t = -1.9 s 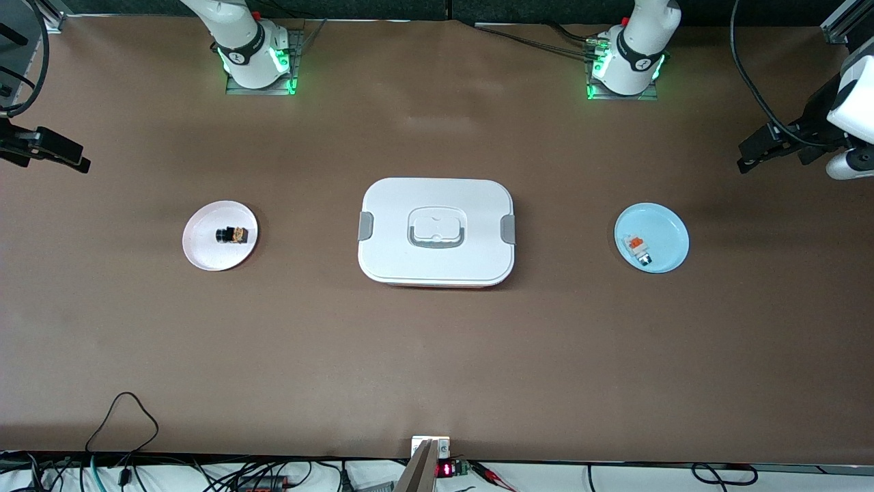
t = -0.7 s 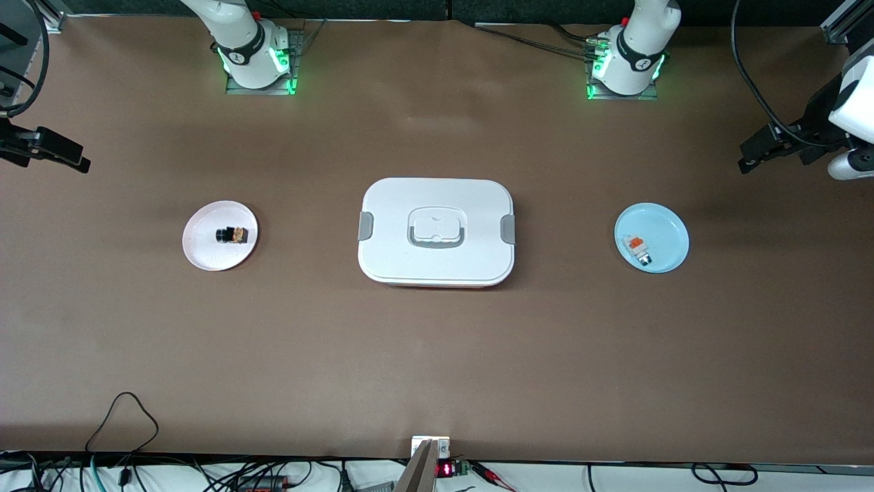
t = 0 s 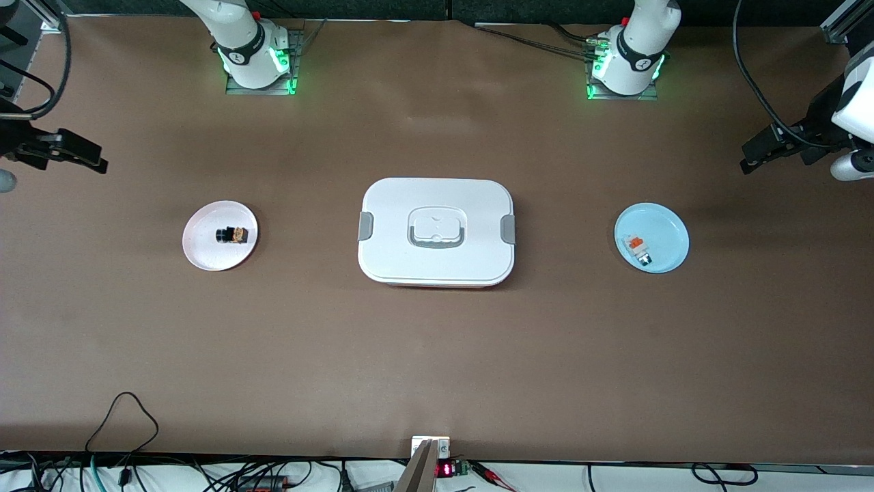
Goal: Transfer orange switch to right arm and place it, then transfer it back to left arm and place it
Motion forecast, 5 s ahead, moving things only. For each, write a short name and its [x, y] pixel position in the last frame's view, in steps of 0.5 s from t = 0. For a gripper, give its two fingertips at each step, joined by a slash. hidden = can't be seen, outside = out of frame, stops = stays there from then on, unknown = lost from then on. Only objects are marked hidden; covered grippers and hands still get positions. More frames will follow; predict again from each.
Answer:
robot's right gripper: [48, 165]/[102, 168] [74, 187]/[126, 190] [123, 223]/[168, 223] [172, 224]/[212, 224] [186, 226]/[223, 226] [196, 234]/[232, 234] [200, 237]/[235, 236] [209, 236]/[243, 235] stops

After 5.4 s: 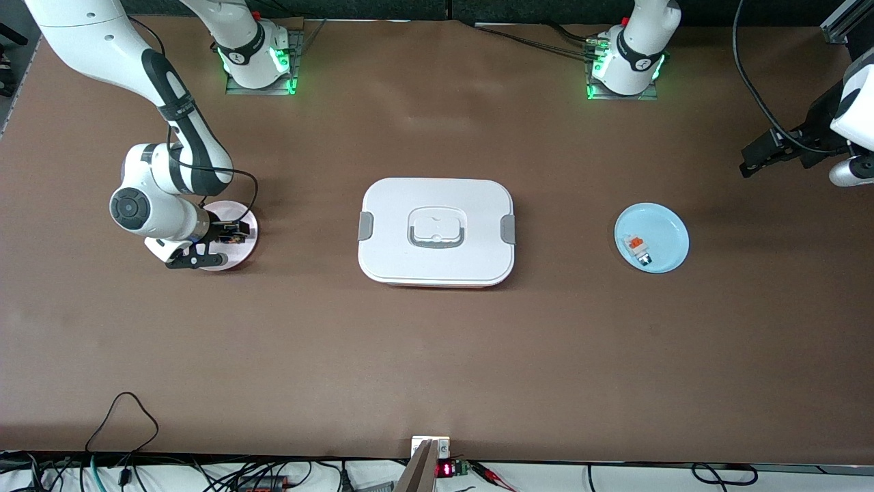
black and orange switch: [232, 235] [232, 235] [232, 232] [228, 227] [224, 220] [230, 211] [254, 201] [287, 181] [313, 163] [366, 160] [407, 151]
robot's left gripper: [743, 172]/[799, 164] [744, 172]/[799, 164] [744, 172]/[799, 164] [744, 172]/[799, 164] [746, 173]/[801, 165] [743, 179]/[798, 171] [748, 174]/[793, 175] [747, 174]/[757, 179] [746, 187]/[731, 195] [756, 204]/[730, 210] [770, 212]/[733, 221]
robot's right gripper: [216, 235]/[243, 233] [217, 235]/[242, 233] [218, 237]/[244, 233] [210, 234]/[239, 228] [200, 231]/[231, 218] [206, 221]/[239, 202] [245, 218]/[269, 188] [288, 200]/[297, 160] [321, 183]/[319, 143] [373, 181]/[372, 139] [413, 176]/[413, 133]

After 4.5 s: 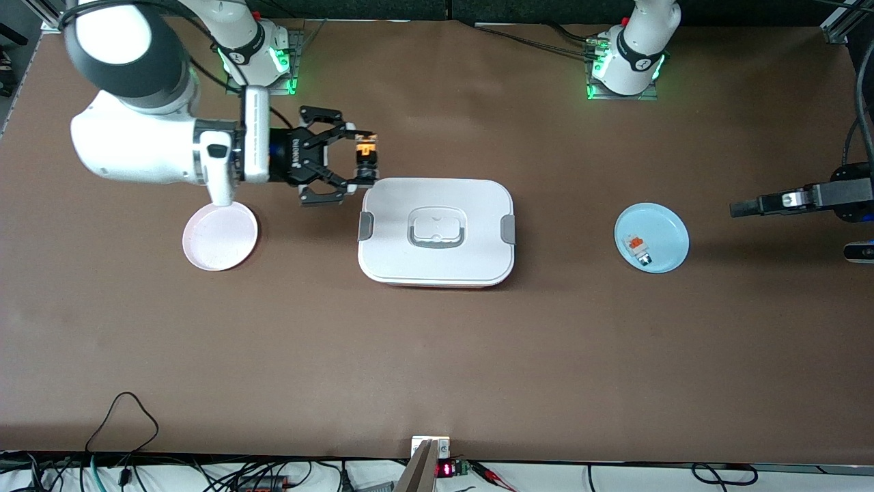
black and orange switch: [366, 160] [407, 151] [441, 146] [466, 145] [489, 146] [502, 150] [505, 149] [505, 149] [504, 151] [500, 154] [497, 156]
robot's left gripper: [755, 204]/[730, 210] [770, 211]/[733, 221] [748, 237]/[714, 249] [683, 244]/[658, 255] [630, 234]/[619, 247] [622, 233]/[613, 243] [579, 200]/[579, 215] [547, 193]/[549, 206] [515, 173]/[523, 188] [506, 162]/[515, 176] [481, 140]/[492, 153]
robot's right gripper: [372, 181]/[371, 139] [412, 176]/[413, 133] [447, 169]/[449, 124] [470, 167]/[472, 123] [494, 167]/[498, 124] [508, 172]/[512, 129] [507, 172]/[511, 129] [507, 172]/[511, 129] [506, 174]/[511, 131] [504, 177]/[508, 134] [497, 178]/[503, 135]

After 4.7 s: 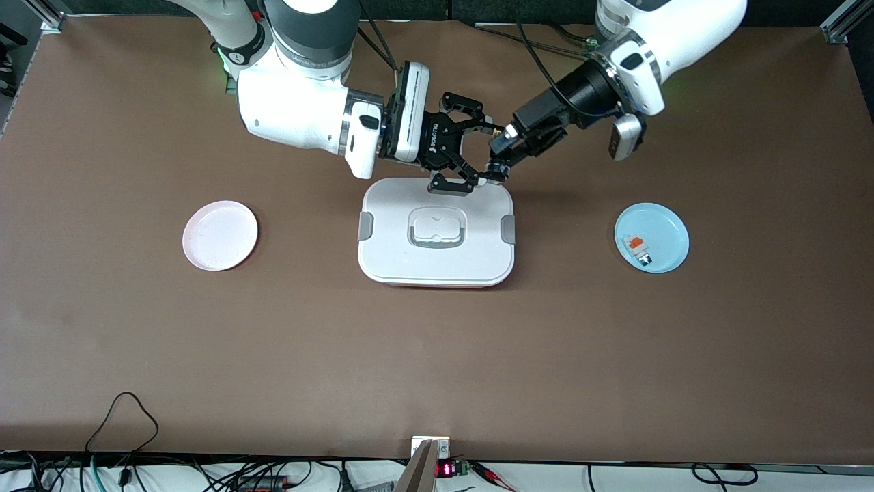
black and orange switch: [498, 156] [496, 156] [494, 156] [493, 156] [493, 156] [493, 156] [493, 156] [493, 156] [500, 157] [521, 168] [576, 191]
robot's left gripper: [491, 149]/[500, 164] [488, 142]/[498, 155] [502, 142]/[509, 155] [501, 133]/[507, 149] [497, 137]/[504, 152] [491, 143]/[498, 155] [481, 144]/[488, 154] [480, 147]/[485, 154] [481, 147]/[486, 154] [507, 161]/[510, 167] [564, 191]/[571, 195]
robot's right gripper: [502, 178]/[507, 135] [497, 178]/[503, 135] [497, 178]/[503, 134] [497, 177]/[503, 134] [496, 178]/[503, 134] [496, 178]/[503, 134] [496, 178]/[502, 134] [496, 178]/[503, 134] [496, 178]/[503, 133] [489, 185]/[498, 127] [478, 197]/[487, 141]

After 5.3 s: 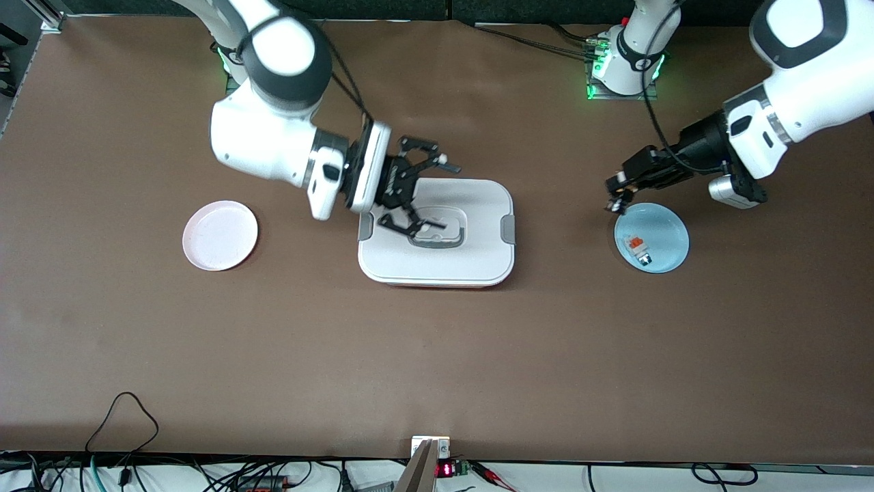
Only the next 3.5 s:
black and orange switch: [619, 197] [688, 186] [689, 208] [679, 224] [670, 233] [671, 239] stops
robot's left gripper: [608, 187]/[621, 190] [675, 180]/[694, 181] [686, 206]/[704, 206] [668, 222]/[684, 222] [659, 232]/[674, 232] [661, 240]/[682, 240] [676, 243]/[712, 243] [700, 227]/[743, 229]
robot's right gripper: [442, 226]/[455, 175] [368, 263]/[386, 222] [322, 264]/[349, 229] [286, 244]/[318, 216] [200, 211]/[246, 200] [91, 180]/[149, 181] [49, 176]/[104, 183] [43, 174]/[99, 178]

